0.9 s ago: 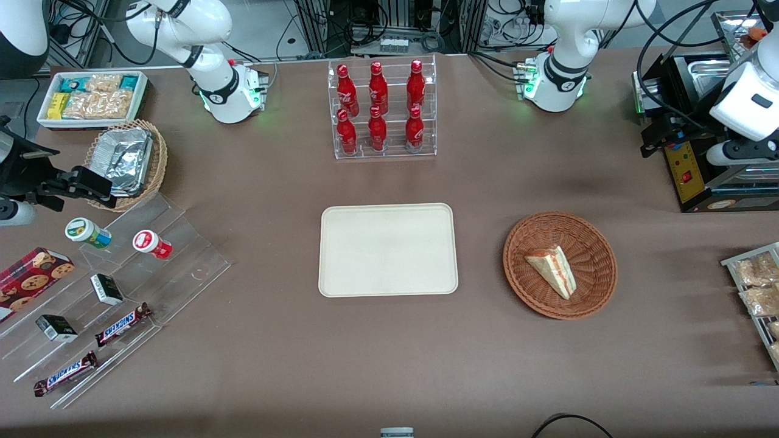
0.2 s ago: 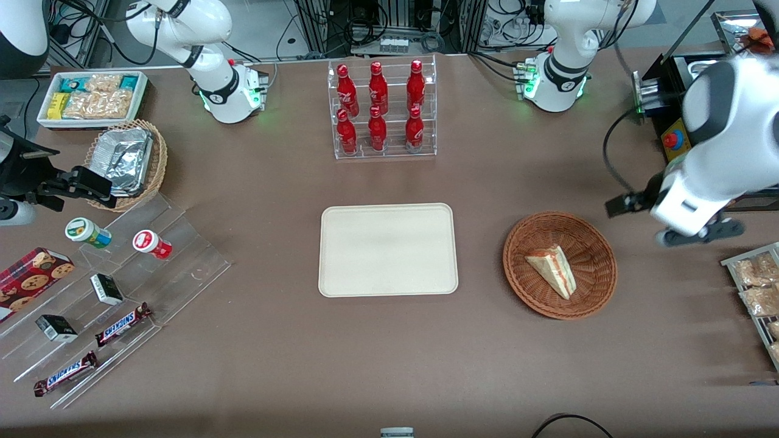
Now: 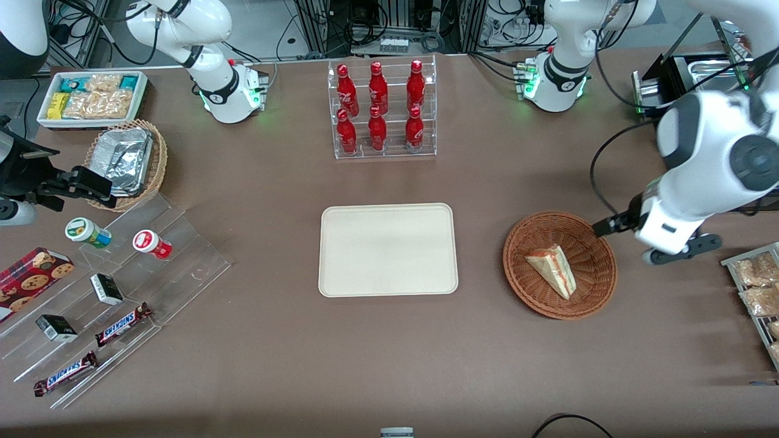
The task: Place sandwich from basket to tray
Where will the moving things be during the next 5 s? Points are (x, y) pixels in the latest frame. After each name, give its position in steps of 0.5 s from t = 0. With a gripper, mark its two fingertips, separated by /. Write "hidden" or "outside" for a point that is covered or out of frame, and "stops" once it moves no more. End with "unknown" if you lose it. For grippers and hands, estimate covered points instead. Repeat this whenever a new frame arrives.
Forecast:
triangular sandwich: (553, 269) (553, 269) (553, 269) (553, 269) (554, 270) (557, 268) (555, 264) (504, 262) (436, 265) (404, 267) (398, 262)
gripper: (599, 232)/(637, 220) (547, 265)/(574, 244) (541, 263)/(564, 241) (540, 258)/(562, 237) (542, 257)/(554, 246) (547, 257)/(552, 252) (551, 244)/(555, 240) (492, 236)/(496, 233) (428, 242)/(432, 241) (399, 247)/(403, 246) (389, 238)/(393, 237)

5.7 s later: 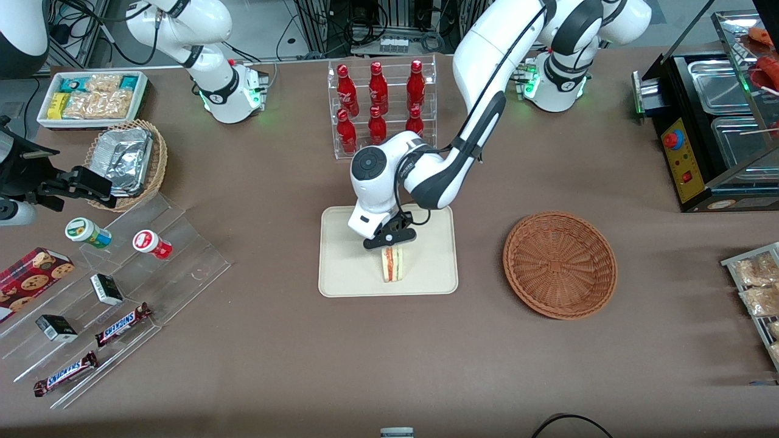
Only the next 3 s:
gripper: (388, 238)/(394, 236) (379, 240)/(406, 232) (417, 247)/(451, 230) (495, 248)/(531, 226) (586, 227)/(629, 209) (626, 188)/(670, 182) (640, 152)/(685, 149)

